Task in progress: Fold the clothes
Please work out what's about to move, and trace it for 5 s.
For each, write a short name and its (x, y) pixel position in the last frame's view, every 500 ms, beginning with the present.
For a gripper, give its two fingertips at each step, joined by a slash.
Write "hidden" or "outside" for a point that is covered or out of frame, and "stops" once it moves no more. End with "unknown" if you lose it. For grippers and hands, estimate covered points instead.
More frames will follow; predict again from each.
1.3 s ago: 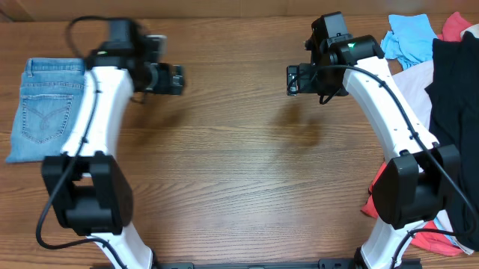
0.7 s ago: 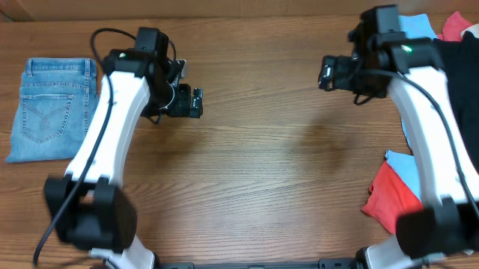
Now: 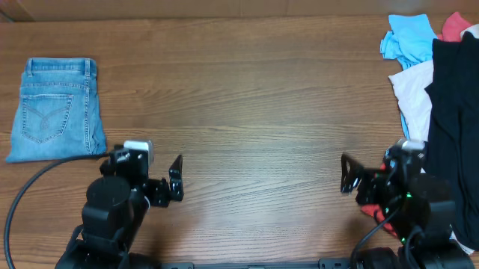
robot's left gripper: (135, 152)/(179, 156) (134, 184)/(176, 188) (134, 185)/(176, 189) (133, 186)/(176, 189) (133, 186)/(176, 189) (133, 186)/(176, 189) (120, 187)/(161, 182) (119, 156)/(160, 152) (124, 159)/(163, 156) stops
robot's right gripper: (343, 157)/(383, 158) (340, 181)/(379, 185) (345, 174)/(385, 174) (336, 151)/(376, 144) (331, 155)/(370, 148) stops

